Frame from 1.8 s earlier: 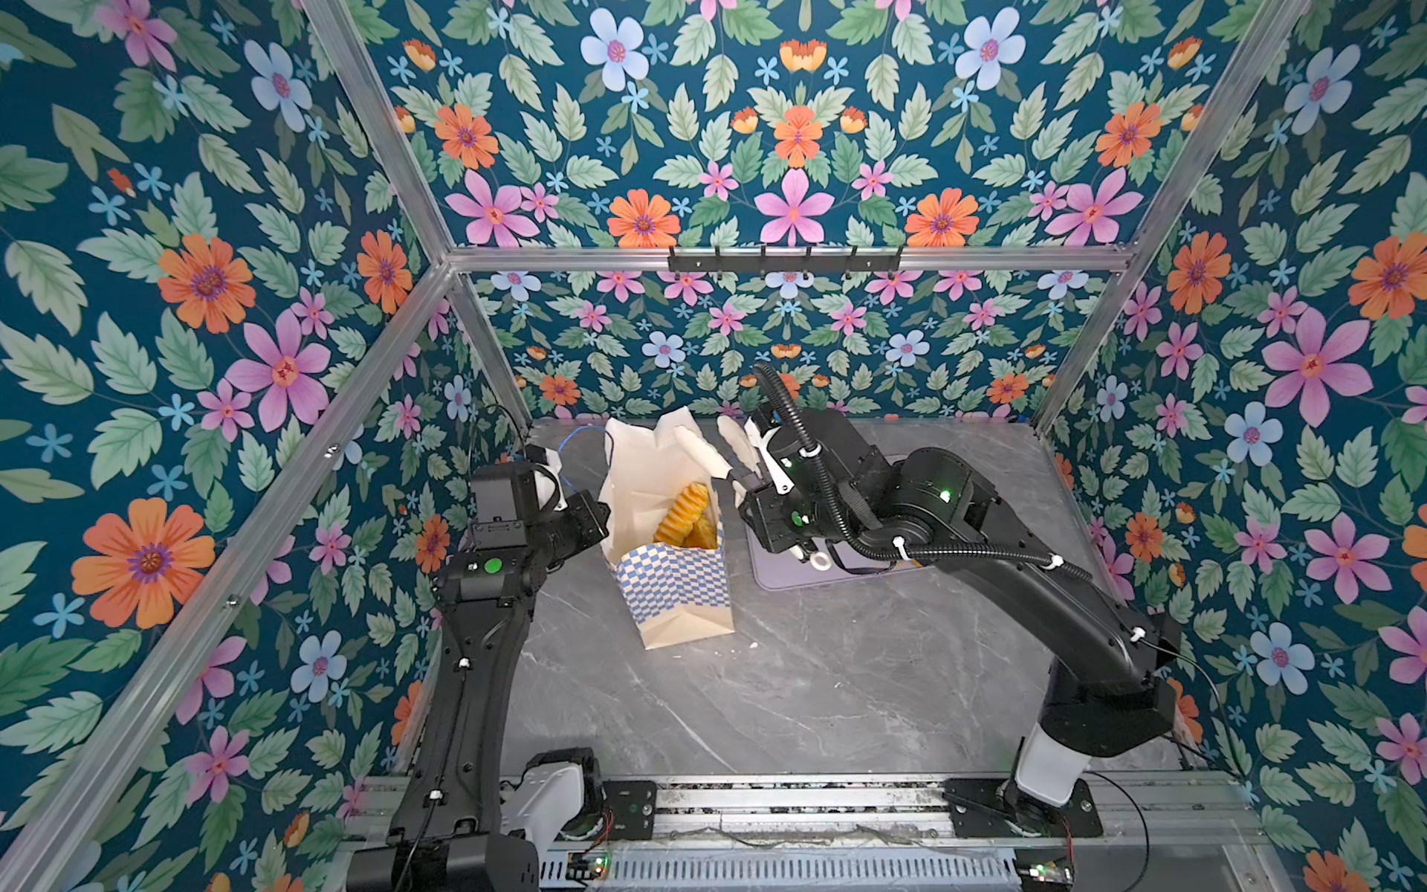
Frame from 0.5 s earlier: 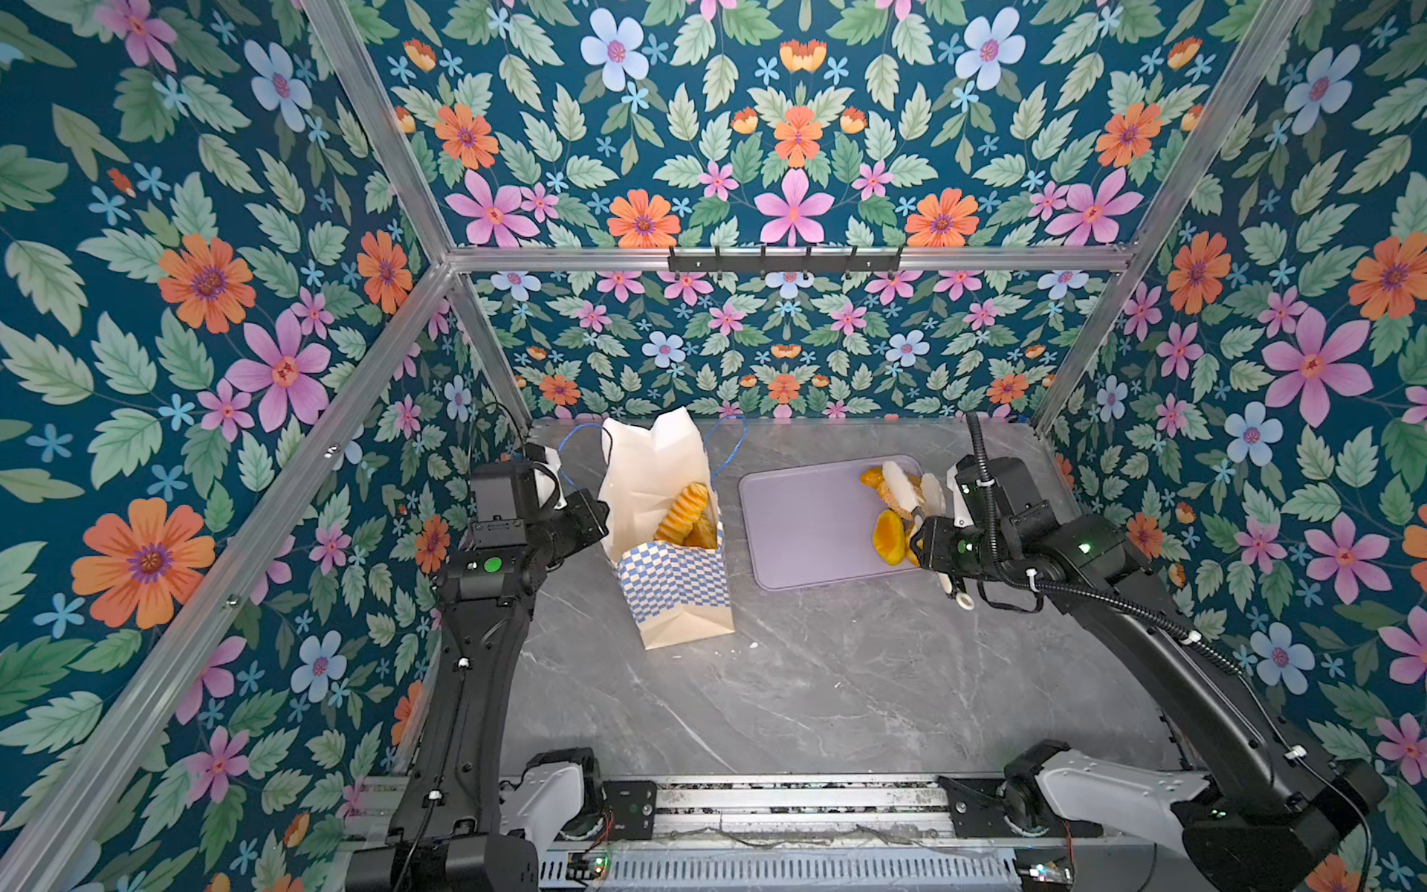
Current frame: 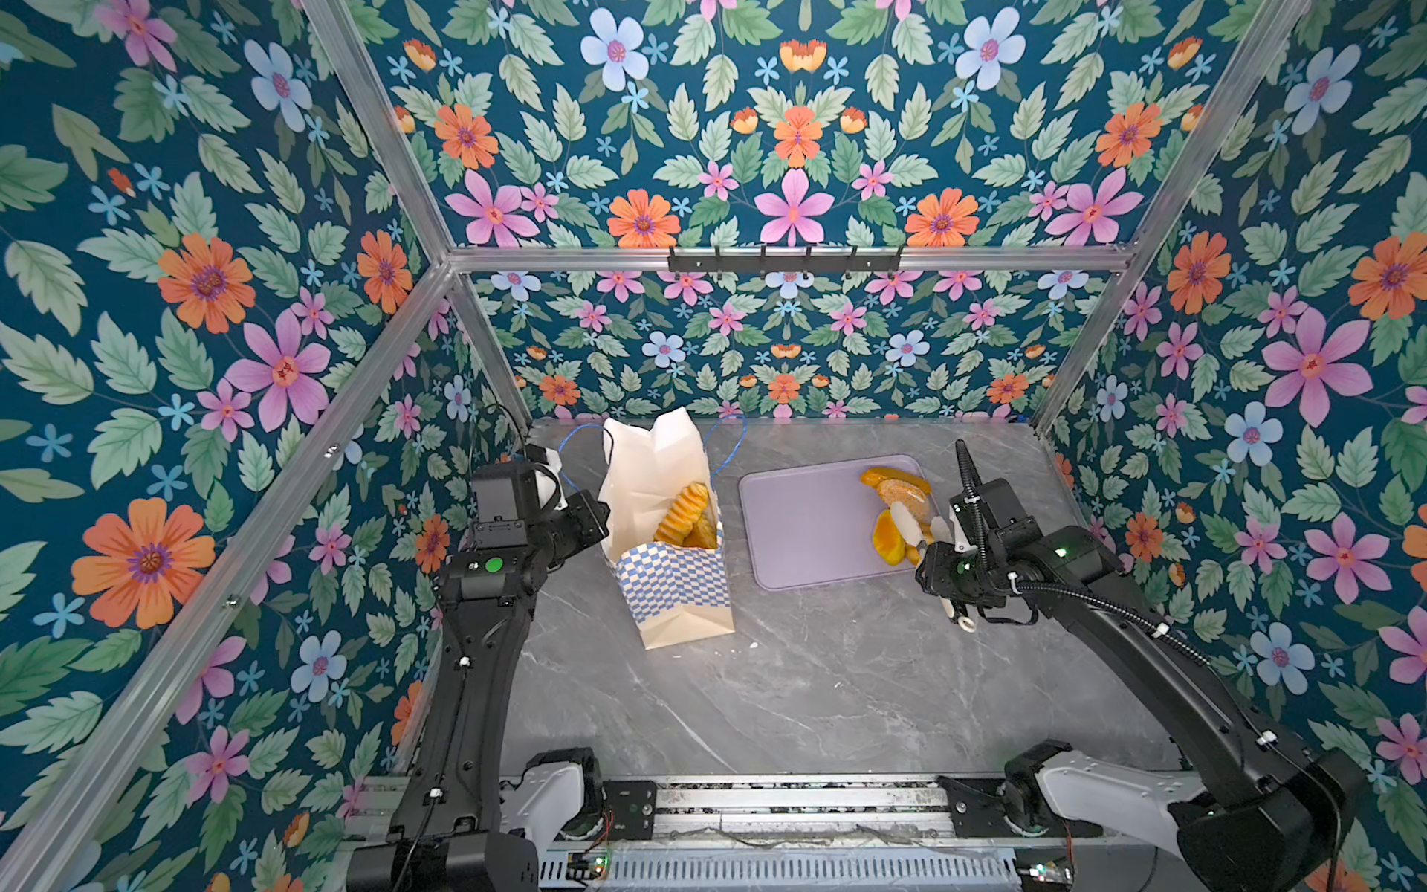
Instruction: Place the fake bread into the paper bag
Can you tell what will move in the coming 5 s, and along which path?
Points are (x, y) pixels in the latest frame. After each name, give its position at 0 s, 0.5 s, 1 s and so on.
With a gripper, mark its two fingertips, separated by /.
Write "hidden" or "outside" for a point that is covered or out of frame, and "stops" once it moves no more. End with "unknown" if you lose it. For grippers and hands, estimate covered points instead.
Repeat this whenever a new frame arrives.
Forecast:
yellow boat-shaped bread: (890, 537) (890, 537) (890, 537) (890, 537) (888, 534) (887, 533) (875, 529) (870, 501) (876, 459) (885, 421) (880, 395)
right gripper: (896, 508)/(939, 522) (893, 529)/(941, 531) (887, 535)/(937, 533) (878, 541)/(931, 533) (875, 537)/(925, 527) (879, 537)/(915, 525) (871, 535)/(900, 522) (866, 510)/(895, 500) (871, 471)/(896, 468) (880, 436)/(898, 435) (875, 413)/(892, 410)

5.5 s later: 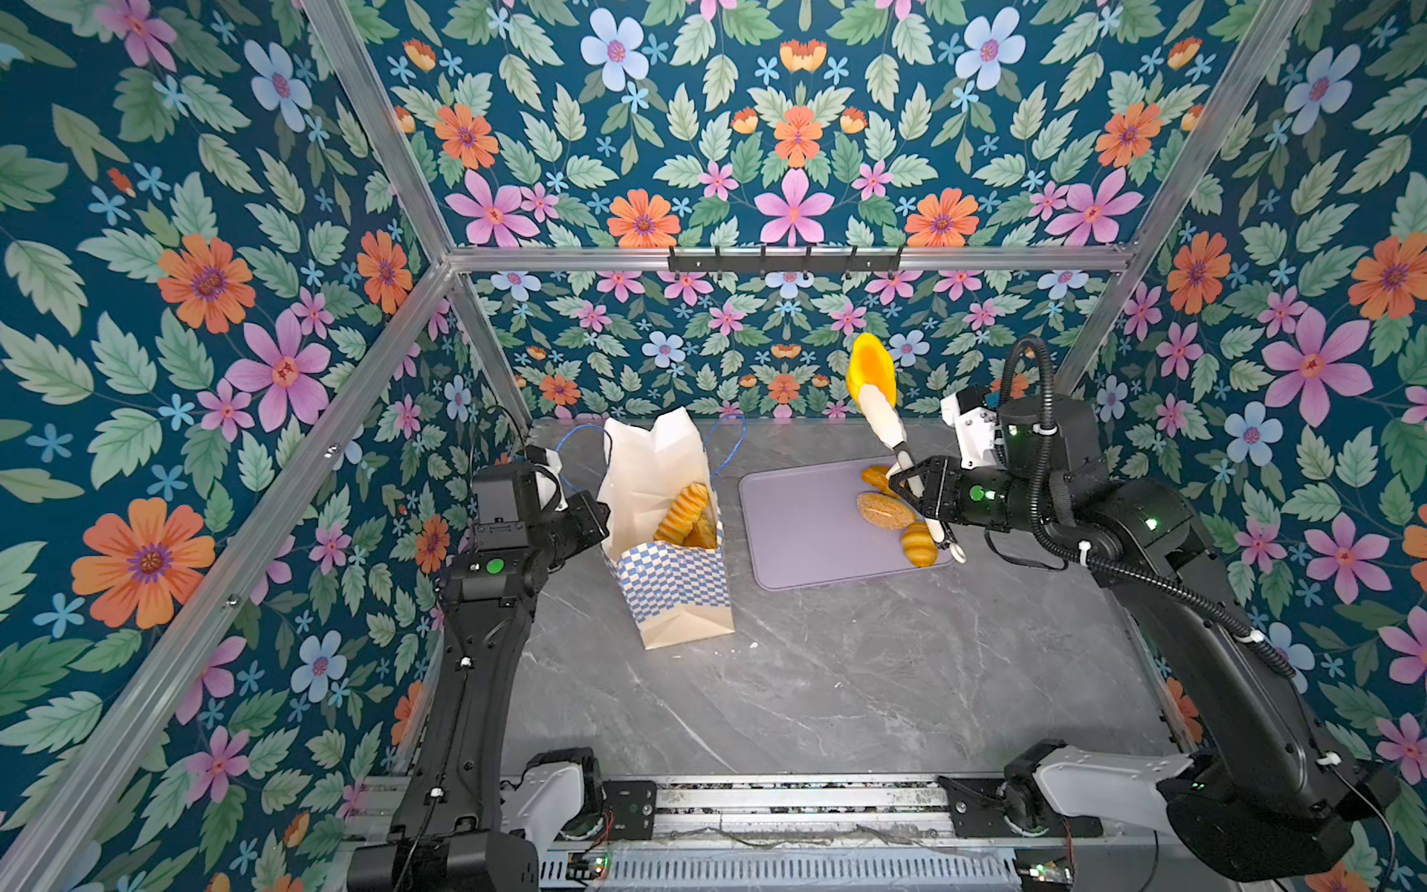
yellow boat-shaped bread: (872, 370) (801, 369) (738, 378) (687, 399) (674, 417) (673, 432) (672, 450) (673, 479) (680, 528) stops
right gripper: (865, 390)/(883, 388) (797, 388)/(815, 384) (737, 398)/(755, 394) (688, 418)/(706, 413) (676, 435)/(693, 427) (676, 450)/(691, 441) (671, 464)/(690, 453) (663, 475)/(690, 462) (661, 472)/(697, 463) (670, 461)/(704, 452) (689, 445)/(721, 436)

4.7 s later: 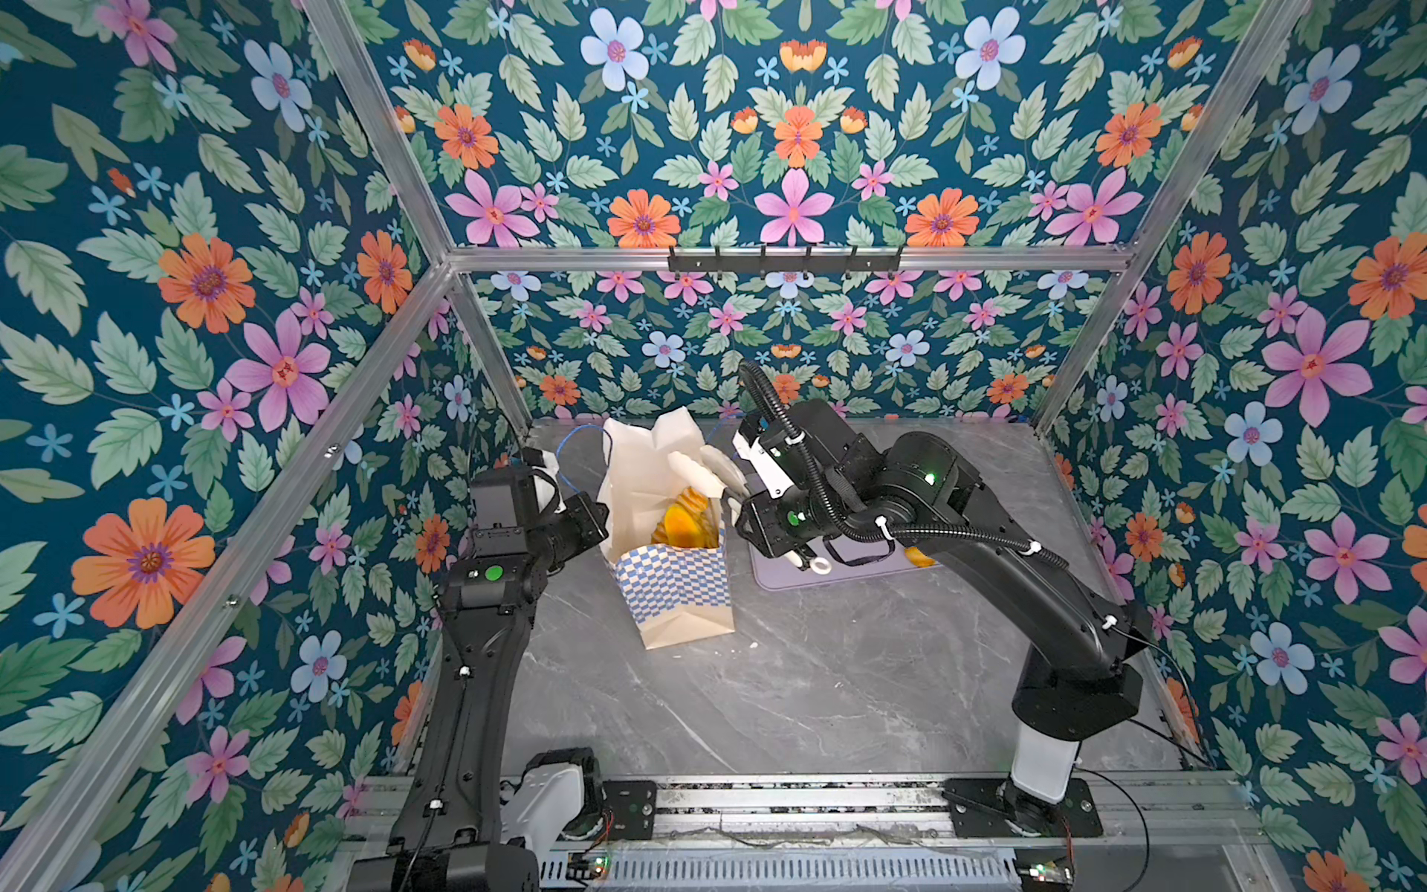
right gripper: (673, 457)/(707, 448) (702, 439)/(734, 431) (766, 423)/(800, 420) (830, 421)/(861, 424) (881, 471)/(907, 477) (912, 500)/(939, 506) (923, 525)/(952, 527) (917, 542)/(949, 535) (909, 542)/(942, 535) stops

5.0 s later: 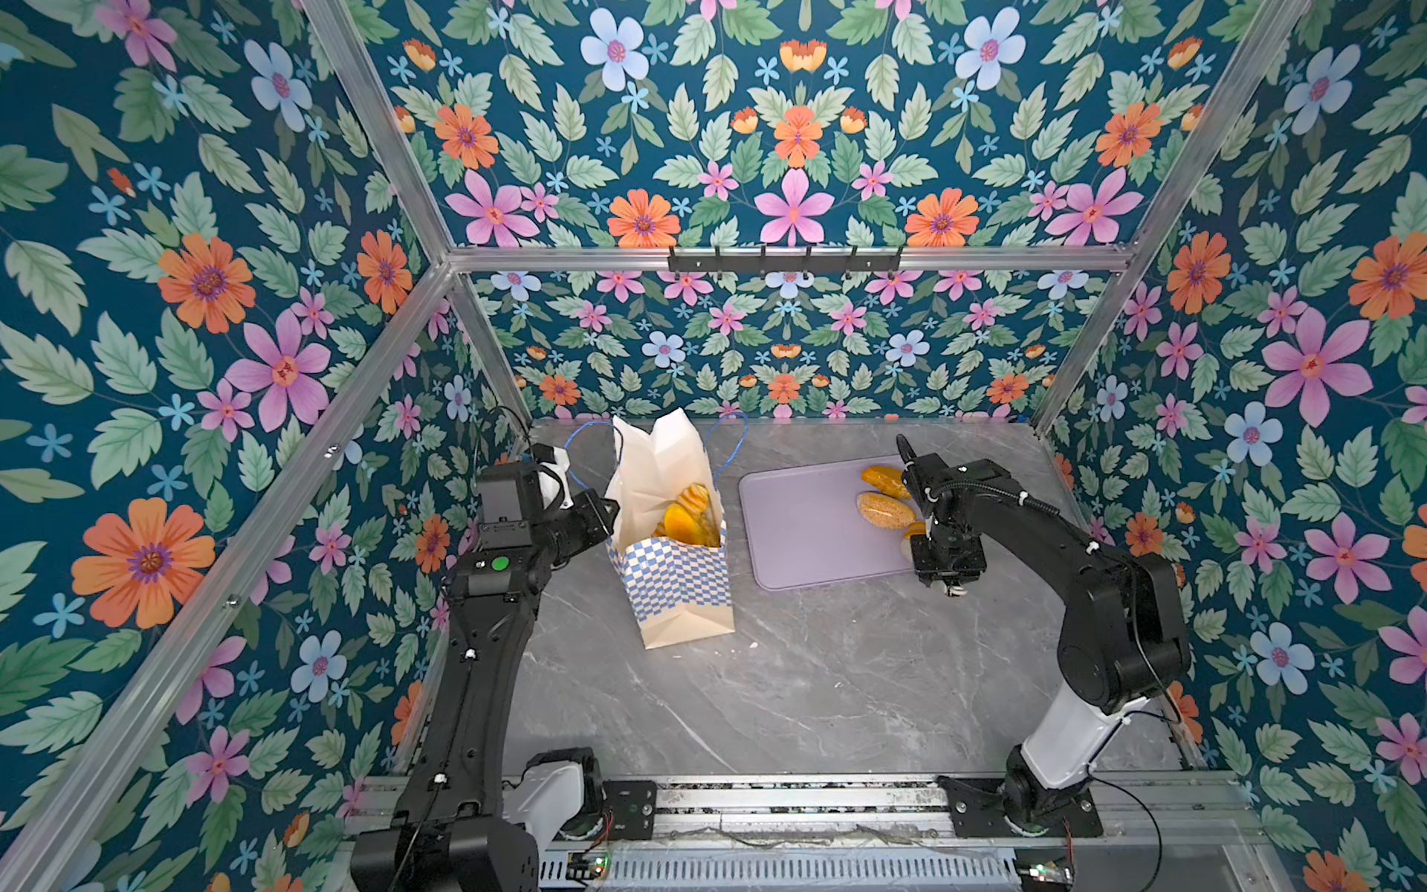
striped croissant: (921, 537) (925, 526) (933, 507) (937, 483) (939, 456) (940, 428) (918, 406) (881, 388) (807, 397) (738, 413) (691, 436)
right gripper: (912, 544)/(934, 535) (916, 533)/(939, 524) (921, 514)/(945, 507) (924, 489)/(949, 484) (924, 460)/(950, 458) (925, 431)/(952, 432) (904, 409)/(930, 411) (867, 392)/(892, 395) (794, 406)/(821, 401) (725, 428)/(754, 417) (678, 450)/(705, 438)

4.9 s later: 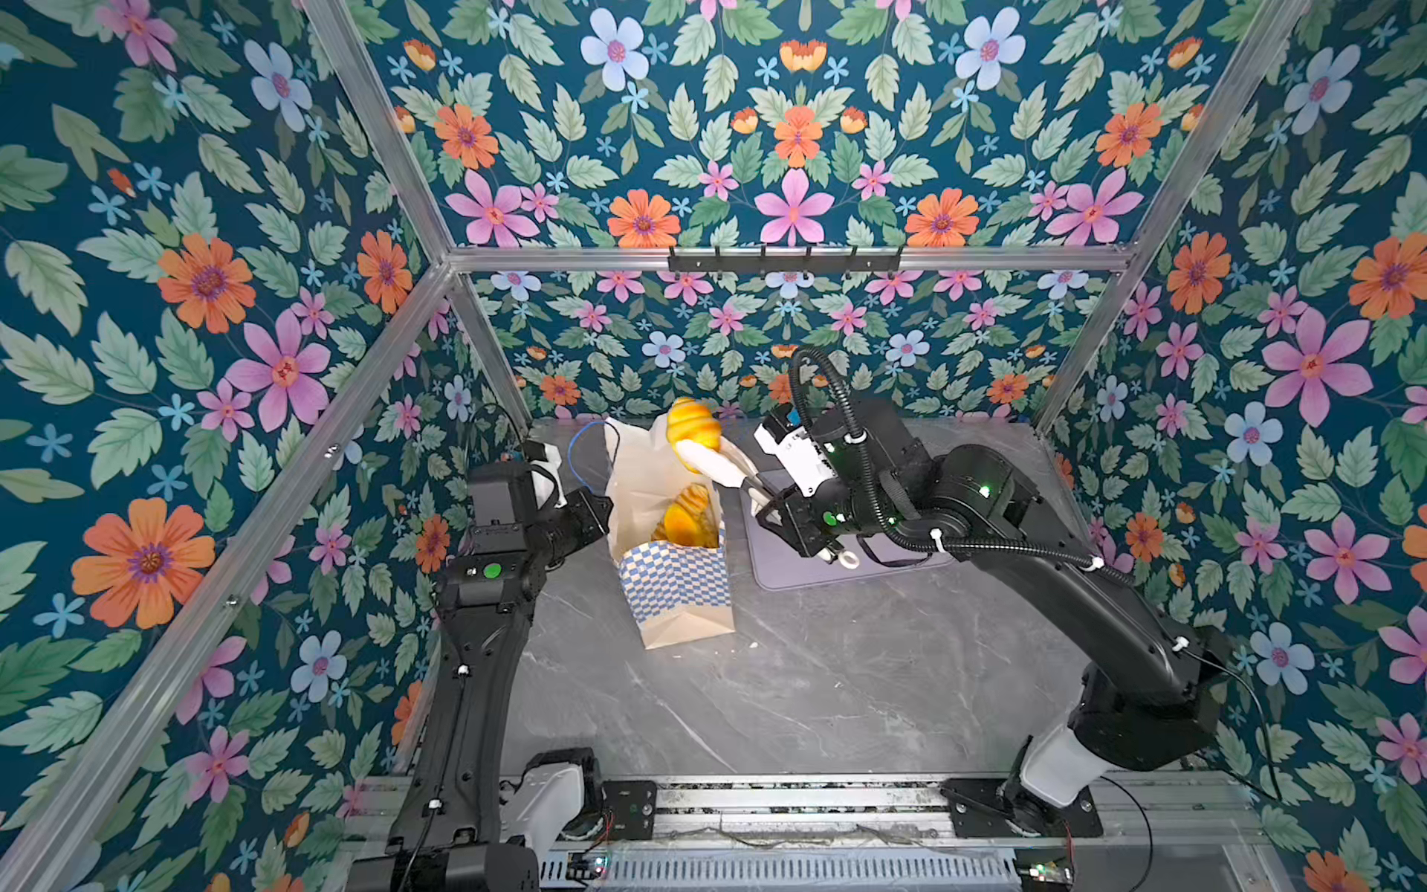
striped croissant: (693, 433) (675, 456) (671, 469) (669, 477) (684, 496) (691, 510) stops
right gripper: (680, 446)/(707, 435) (666, 471)/(693, 456) (660, 482)/(689, 468) (655, 488)/(694, 468) (653, 488)/(697, 465) (656, 476)/(699, 455) (670, 456)/(712, 433) (696, 428)/(744, 405) (783, 408)/(830, 401) (862, 429)/(901, 440) (890, 456)/(921, 472)

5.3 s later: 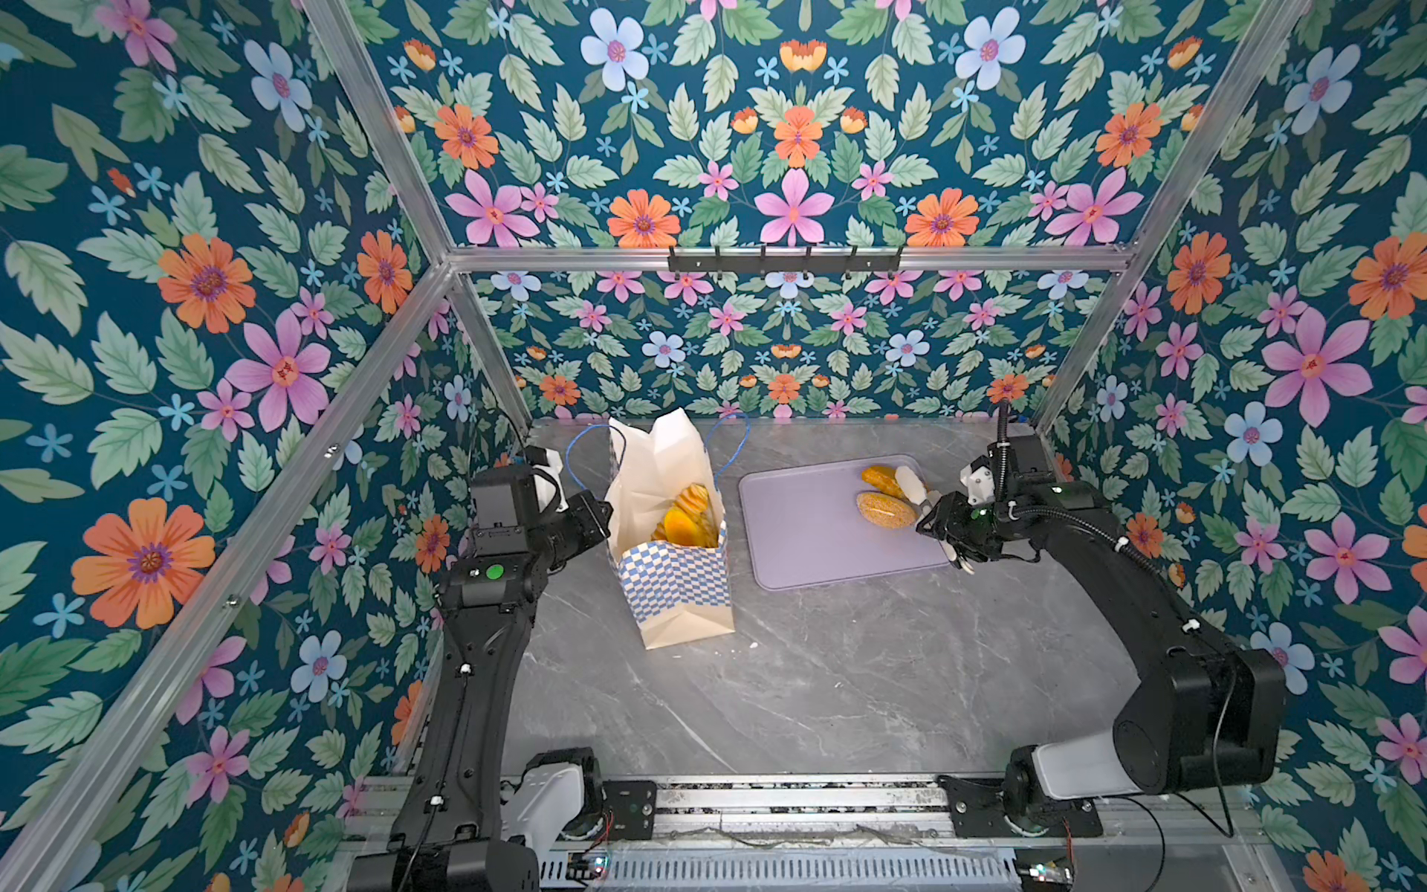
pale oval bread roll: (885, 511) (885, 511) (885, 511) (885, 511) (881, 510) (879, 506) (883, 494) (889, 472) (895, 446) (899, 417) (896, 399)
right gripper: (901, 471)/(928, 488) (903, 479)/(928, 500) (895, 491)/(914, 516) (886, 492)/(904, 522) (885, 493)/(896, 520) (890, 494)/(894, 514) (897, 479)/(899, 500) (905, 456)/(906, 479) (916, 430)/(913, 452) (922, 402)/(918, 424) (921, 382)/(916, 405)

